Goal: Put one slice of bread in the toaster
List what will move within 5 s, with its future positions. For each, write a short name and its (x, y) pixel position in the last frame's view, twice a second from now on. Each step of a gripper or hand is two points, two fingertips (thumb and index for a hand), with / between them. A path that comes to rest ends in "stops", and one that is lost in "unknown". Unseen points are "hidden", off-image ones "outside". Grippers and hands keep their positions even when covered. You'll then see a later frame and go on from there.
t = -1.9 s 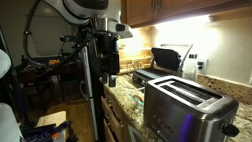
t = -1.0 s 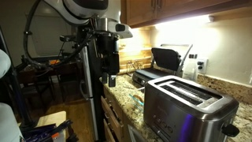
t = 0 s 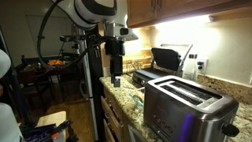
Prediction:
human hand: outside outside outside (29, 81)/(26, 86) (31, 80)/(28, 84) (32, 78)/(29, 82) (33, 77)/(30, 81) stops
gripper: (117, 86)/(113, 83) (119, 87)/(121, 83) (118, 85)/(124, 81) (120, 86)/(128, 82) (121, 91)/(129, 87) (124, 93)/(133, 89) (130, 92)/(139, 88) (130, 97)/(140, 93) (130, 99)/(139, 96) (133, 100)/(138, 98) (139, 96)/(140, 95)

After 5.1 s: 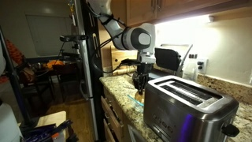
slice of bread: (141, 98) (143, 93) (144, 85) (146, 77) (148, 69) (153, 62) (158, 63) (163, 65) (170, 68) (175, 71) (178, 73)
gripper: (140, 95)/(141, 94) (143, 90)/(144, 90) (144, 83)/(145, 83) (144, 75)/(145, 75) (145, 67)/(147, 67) (150, 60)/(152, 60) (155, 61)/(157, 61) (159, 64)/(161, 64) (168, 66)/(170, 66) (173, 69)/(175, 69) (175, 71)/(177, 71)

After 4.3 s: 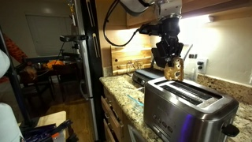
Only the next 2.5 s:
slice of bread: (174, 69) (176, 72) (179, 75) (181, 77) (183, 79) hidden
human hand: (36, 74)/(33, 78) (36, 73)/(34, 78) (36, 73)/(34, 78) (36, 73)/(34, 78) (36, 73)/(34, 78) (33, 79)/(30, 84)
gripper: (171, 68)/(173, 67) (175, 70)/(177, 70) (176, 72)/(178, 72) (178, 75)/(180, 75) (180, 77)/(182, 76) (177, 76)/(184, 75)

